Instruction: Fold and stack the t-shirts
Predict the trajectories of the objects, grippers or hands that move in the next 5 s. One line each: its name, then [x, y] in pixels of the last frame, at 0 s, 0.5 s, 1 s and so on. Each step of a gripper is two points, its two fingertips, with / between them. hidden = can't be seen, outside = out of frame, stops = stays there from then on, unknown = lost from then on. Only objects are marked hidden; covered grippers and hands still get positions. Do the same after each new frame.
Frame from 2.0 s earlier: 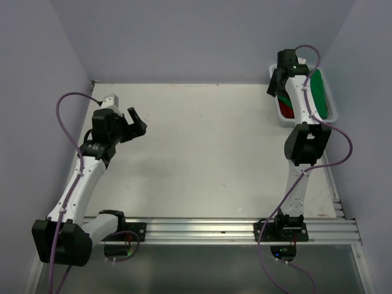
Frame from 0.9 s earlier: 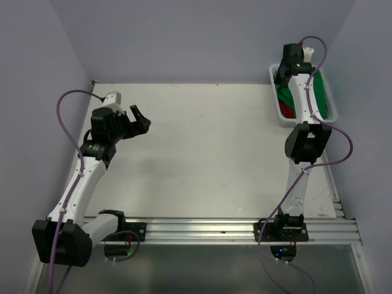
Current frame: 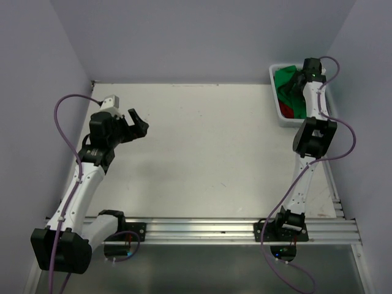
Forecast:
green t-shirt: [301, 92] [301, 92] [301, 92] [275, 85] [224, 116] [199, 156] [205, 171] [205, 171] [205, 171] [203, 169] [199, 165]
robot's left gripper: [128, 129]/[147, 125] [128, 131]/[147, 127] [128, 132]/[147, 127] [130, 132]/[149, 128] [122, 124]/[142, 119] [116, 120]/[137, 115] [135, 115]/[154, 116] [203, 133]/[217, 143] [207, 143]/[219, 157] [211, 136]/[211, 137] [192, 123]/[192, 123]
robot's right gripper: [289, 94]/[305, 103] [296, 99]/[299, 101] [297, 99]/[297, 99] [289, 42]/[289, 42] [219, 89]/[219, 89] [215, 104]/[225, 99] [213, 111]/[233, 109] [247, 102]/[272, 107] [250, 109]/[275, 113] [252, 112]/[278, 116] [249, 116]/[274, 119]

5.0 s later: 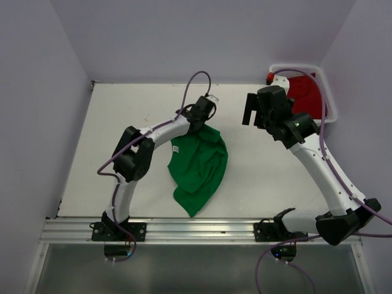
green t-shirt: [198, 165] [189, 166] [189, 167] [183, 166] [177, 168] [177, 168] [177, 168] [177, 168] [174, 161] [169, 146] [164, 128]
robot's left gripper: [192, 123]/[192, 123] [166, 136]/[166, 136] [177, 128]/[177, 128] [153, 121]/[153, 121] [126, 144]/[139, 128] [158, 141]/[167, 140] [149, 136]/[160, 138] [149, 139]/[155, 140] [149, 120]/[149, 120] [143, 95]/[143, 95] [151, 76]/[151, 76]
robot's right gripper: [249, 116]/[274, 119] [240, 121]/[264, 122] [238, 123]/[262, 123] [238, 125]/[262, 125] [238, 125]/[261, 125] [237, 127]/[260, 126] [237, 128]/[260, 127] [237, 129]/[260, 128] [238, 132]/[261, 131] [214, 157]/[232, 157] [200, 163]/[216, 162]

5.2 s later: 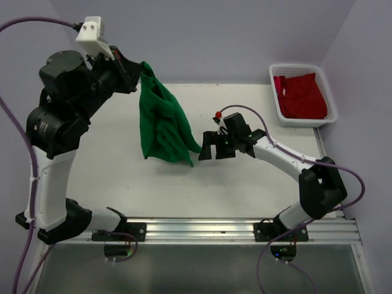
green t-shirt: [163, 122] [166, 140] [166, 143] [164, 142] [164, 142] [176, 148] [185, 153] [185, 152] [187, 149] stops
robot's left gripper: [143, 64]/[143, 64] [155, 82]/[155, 82] [157, 85]/[157, 85] [161, 83]/[161, 83] [155, 88]/[155, 88] [142, 92]/[142, 92] [112, 92]/[112, 92] [136, 135]/[136, 135] [139, 128]/[139, 128] [142, 126]/[142, 126] [142, 128]/[142, 128]
robot's right gripper: [200, 159]/[216, 157] [201, 159]/[217, 158] [194, 172]/[208, 170] [172, 177]/[187, 172] [181, 177]/[181, 177] [205, 157]/[205, 157] [239, 135]/[240, 135] [235, 148]/[236, 148] [231, 121]/[244, 121] [233, 129]/[246, 130] [223, 145]/[234, 146]

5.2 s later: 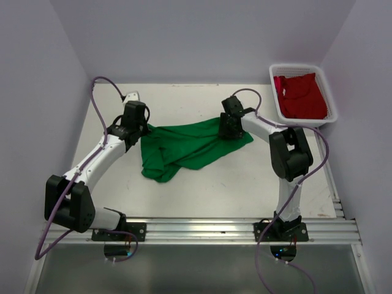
robot's left gripper: [142, 128]/[142, 128] [143, 128]/[143, 128] [142, 128]/[142, 128] [142, 129]/[142, 129] [142, 130]/[142, 130] [143, 130]/[143, 130] [142, 130]/[142, 130] [142, 130]/[142, 130] [142, 129]/[142, 129] [141, 132]/[142, 131] [151, 113]/[152, 112]
robot's right gripper: [222, 136]/[233, 138] [229, 125]/[240, 125] [232, 133]/[240, 134] [231, 131]/[242, 133] [229, 136]/[241, 139] [234, 141]/[240, 142] [233, 136]/[242, 137] [236, 135]/[236, 135] [243, 126]/[243, 126] [255, 122]/[255, 122] [254, 125]/[254, 125]

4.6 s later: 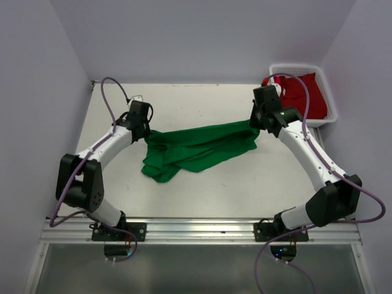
robot's left gripper: [144, 133]/[144, 133] [143, 110]/[160, 107] [153, 124]/[171, 125] [169, 136]/[182, 141] [167, 136]/[176, 140] [169, 133]/[177, 136] [172, 135]/[175, 136] [170, 131]/[175, 134] [170, 130]/[174, 132] stops
robot's right gripper: [255, 123]/[255, 123] [254, 126]/[254, 126] [251, 130]/[251, 130] stops

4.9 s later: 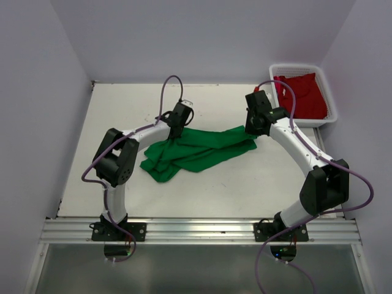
green t-shirt: [194, 148] [193, 148] [185, 134] [181, 125] [187, 136] [176, 124] [177, 132] [195, 144] [197, 111] [196, 128] [196, 165]
robot's left gripper: [171, 131]/[172, 131] [166, 126]/[166, 126] [126, 70]/[126, 70] [71, 78]/[71, 78] [80, 59]/[80, 59] [47, 44]/[47, 44] [53, 87]/[53, 87] [77, 51]/[77, 51] [84, 63]/[84, 63] [18, 119]/[18, 119] [113, 95]/[113, 95]
robot's right gripper: [251, 132]/[251, 132] [252, 132]/[252, 132] [258, 119]/[258, 119] [292, 101]/[292, 101] [291, 89]/[291, 89] [299, 87]/[299, 87] [314, 92]/[314, 92] [312, 67]/[312, 67] [301, 76]/[301, 76] [367, 97]/[367, 97] [261, 91]/[261, 91]

